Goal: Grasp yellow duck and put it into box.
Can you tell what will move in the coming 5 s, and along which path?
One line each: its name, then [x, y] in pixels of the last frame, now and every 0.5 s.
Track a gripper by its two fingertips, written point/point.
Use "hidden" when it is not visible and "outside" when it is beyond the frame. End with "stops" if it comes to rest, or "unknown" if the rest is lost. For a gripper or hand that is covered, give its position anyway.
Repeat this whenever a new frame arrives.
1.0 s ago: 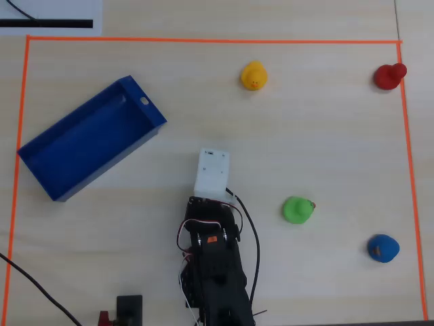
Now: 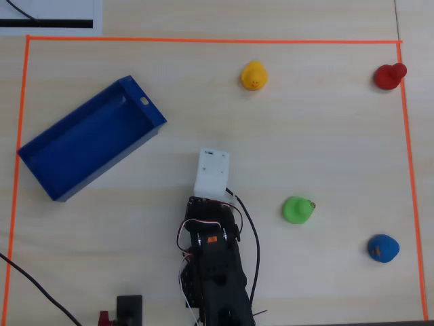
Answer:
yellow rubber duck: [254, 75] [254, 75] [254, 75] [254, 75] [254, 75] [254, 75] hidden hidden [256, 74] [255, 76] [198, 110]
gripper: [205, 201]/[205, 201] [205, 201]/[205, 201] [205, 201]/[205, 201] [205, 201]/[205, 201] [207, 201]/[206, 201] [211, 177]/[211, 177] [231, 115]/[231, 115] [261, 66]/[250, 56] [263, 87]/[248, 71] [264, 81]/[260, 78] [210, 98]/[205, 95]

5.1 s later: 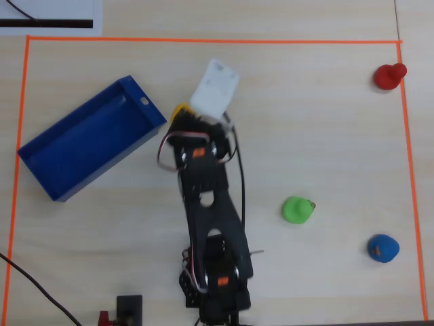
yellow rubber duck: [184, 119] hidden hidden hidden [84, 153] stops
gripper: [195, 120]/[190, 117] [121, 200]/[115, 200] [77, 157]/[71, 157] [91, 143]/[83, 142] [97, 137]/[81, 133] [170, 143]/[170, 143] [208, 197]/[208, 197] [208, 201]/[208, 201] stops

